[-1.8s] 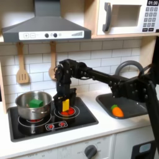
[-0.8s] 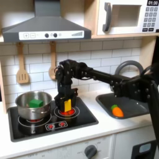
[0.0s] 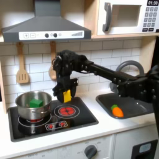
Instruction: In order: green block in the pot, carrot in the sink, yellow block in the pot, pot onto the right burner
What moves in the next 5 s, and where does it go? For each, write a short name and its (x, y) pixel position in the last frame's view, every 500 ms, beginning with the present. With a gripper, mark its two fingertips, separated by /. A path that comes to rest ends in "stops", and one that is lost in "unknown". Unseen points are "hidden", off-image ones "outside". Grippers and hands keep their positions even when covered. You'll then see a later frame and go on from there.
yellow block: (66, 96) (59, 92) (52, 88) (46, 91) (44, 96) (44, 97) (43, 100) (41, 102) (39, 104) (37, 107) (36, 108)
green block: (36, 104) (36, 104) (36, 104) (36, 104) (36, 104) (35, 104) (35, 104) (34, 104) (33, 104) (32, 104) (32, 103)
gripper: (61, 98)/(69, 93) (57, 91)/(65, 86) (47, 88)/(55, 83) (40, 96)/(48, 91) (39, 99)/(47, 94) (38, 101)/(47, 95) (37, 99)/(47, 93) (37, 99)/(48, 93) (40, 94)/(51, 89) (41, 92)/(52, 87) (42, 100)/(53, 94)

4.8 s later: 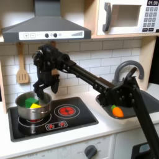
yellow block: (36, 108) (36, 108) (36, 108) (41, 112) (44, 111) (50, 110) (58, 109) (63, 108) (67, 107) (70, 107) (71, 107)
steel pot: (34, 105) (34, 105) (34, 105) (36, 110) (39, 109) (45, 109) (53, 107) (60, 106) (63, 105) (66, 105) (68, 105)
green block: (32, 103) (32, 103) (32, 103) (31, 108) (34, 107) (41, 106) (49, 105) (56, 104) (59, 103) (62, 103) (64, 103)
gripper: (41, 96)/(52, 90) (45, 102)/(55, 97) (48, 101)/(52, 99) (51, 101)/(51, 100) (53, 101)/(53, 101) (62, 100)/(63, 100) (70, 100)/(71, 100) (75, 99)/(75, 99) (79, 99)/(79, 99) (82, 99)/(82, 98) (81, 99)/(87, 97)

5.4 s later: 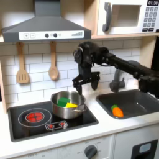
gripper: (80, 91)/(91, 87) (77, 80)/(89, 75) (80, 68)/(93, 62) (82, 64)/(95, 59) (78, 63)/(92, 58) (68, 57)/(81, 52) (57, 52)/(67, 48) (57, 48)/(58, 47) (60, 40)/(60, 40) (57, 35)/(57, 35) (56, 33)/(56, 33)

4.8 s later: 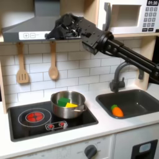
gripper: (56, 33)/(56, 33) (55, 32)/(55, 32) (55, 32)/(55, 32) (57, 36)/(57, 36) (69, 42)/(69, 42) (67, 59)/(67, 59) (66, 78)/(66, 78) (63, 96)/(63, 96) (62, 107)/(62, 107) (60, 116)/(60, 116) (61, 118)/(61, 118)

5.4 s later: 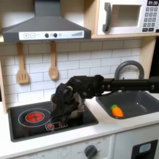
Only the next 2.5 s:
gripper: (62, 119)/(62, 119) (62, 121)/(62, 121) (62, 122)/(62, 122) (61, 122)/(61, 122) (63, 112)/(63, 112) (67, 92)/(68, 92)

